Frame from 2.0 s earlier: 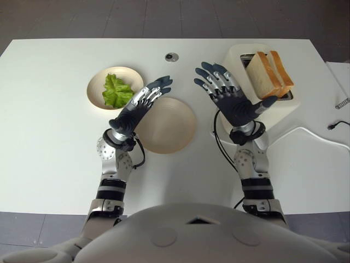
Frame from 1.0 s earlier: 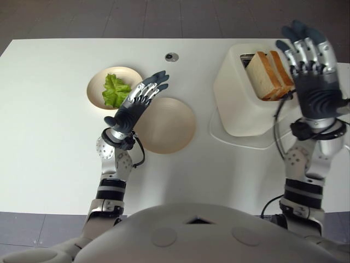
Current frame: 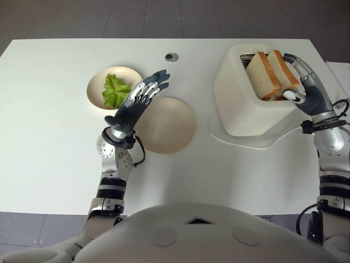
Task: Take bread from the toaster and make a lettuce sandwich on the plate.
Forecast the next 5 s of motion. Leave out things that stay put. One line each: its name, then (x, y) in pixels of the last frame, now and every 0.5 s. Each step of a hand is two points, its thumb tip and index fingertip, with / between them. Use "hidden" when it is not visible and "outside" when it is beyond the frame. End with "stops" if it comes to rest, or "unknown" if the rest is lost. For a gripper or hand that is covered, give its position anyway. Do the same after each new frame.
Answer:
white bread slice: (277, 76) (275, 75) (274, 74) (291, 53) (300, 33) (199, 94) (166, 130) (161, 139) (159, 144) stops
green lettuce leaf: (117, 91) (117, 91) (117, 91) (117, 91) (117, 91) (117, 91) (117, 91) (127, 93) (138, 98) (147, 116) (155, 134)
large beige plate: (165, 125) (165, 125) (165, 125) (165, 125) (165, 125) (165, 125) (163, 136) (161, 142) (159, 145) stops
left robot hand: (106, 118)/(166, 71) (107, 119)/(166, 72) (108, 119)/(166, 73) (119, 102)/(150, 60) (129, 92)/(127, 62) (130, 98)/(115, 74) (125, 102)/(117, 78) (130, 100)/(129, 73) (137, 102)/(141, 72) (139, 126)/(151, 93) (141, 150)/(162, 114)
right robot hand: (284, 94)/(284, 55) (283, 88)/(283, 59) (281, 83)/(281, 63) (309, 60)/(314, 56) (340, 40)/(338, 48) (223, 89)/(223, 81) (180, 119)/(181, 108) (190, 118)/(184, 95) (213, 113)/(200, 74) (256, 109)/(241, 53) (299, 105)/(282, 32)

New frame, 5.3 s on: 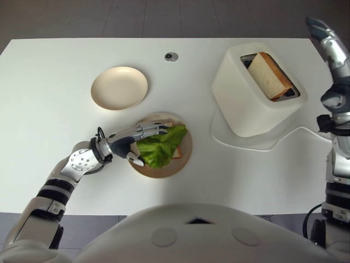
white bread slice: (269, 77) (269, 76) (273, 70) (284, 58) (211, 103) (173, 127) (169, 132) (166, 137) (162, 141) (159, 144) (159, 146)
left robot hand: (142, 164)/(168, 127) (144, 159)/(167, 123) (145, 154)/(166, 120) (138, 135)/(157, 95) (74, 124)/(124, 59) (69, 144)/(140, 80) (108, 155)/(163, 105) (106, 159)/(164, 109) (126, 169)/(171, 128) (153, 177)/(180, 148) (154, 179)/(180, 152)
right robot hand: (324, 102)/(307, 19) (296, 92)/(291, 43) (278, 77)/(287, 58) (303, 54)/(321, 37) (228, 89)/(243, 77) (183, 113)/(193, 105) (177, 117)/(186, 110) (174, 122)/(183, 114) (168, 126)/(178, 118) (171, 126)/(174, 111) (187, 121)/(173, 92)

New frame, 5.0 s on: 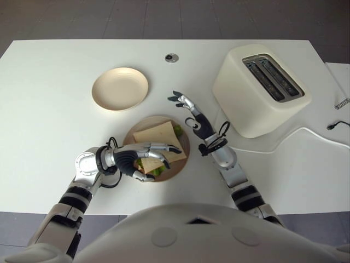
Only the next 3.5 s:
white bread slice: (156, 148) (155, 146) (155, 146) (155, 146) (162, 130) (159, 108) (162, 109) (165, 109)
white bread slice: (159, 146) (158, 142) (158, 142) (159, 142) (165, 127) (161, 105) (165, 104) (168, 104)
green lettuce leaf: (157, 151) (156, 147) (156, 147) (156, 147) (164, 132) (160, 110) (164, 110) (166, 110)
large beige plate: (156, 149) (155, 147) (155, 147) (155, 147) (162, 131) (159, 111) (162, 110) (165, 109)
small beige plate: (119, 88) (119, 88) (119, 88) (120, 90) (120, 90) (109, 91) (112, 89) (115, 88)
cream toaster: (260, 90) (260, 90) (260, 90) (259, 91) (259, 91) (247, 86) (253, 88) (259, 89)
left robot hand: (154, 179)/(180, 152) (121, 179)/(168, 140) (129, 195)/(136, 182) (129, 218)/(138, 207) (147, 186)/(152, 178) (159, 148)/(165, 141) (110, 131)/(143, 89) (71, 117)/(126, 48)
right robot hand: (187, 121)/(173, 92) (184, 126)/(175, 124) (177, 196)/(171, 185) (183, 203)/(174, 194) (173, 189)/(167, 181) (176, 138)/(170, 129) (230, 117)/(193, 86) (273, 101)/(212, 52)

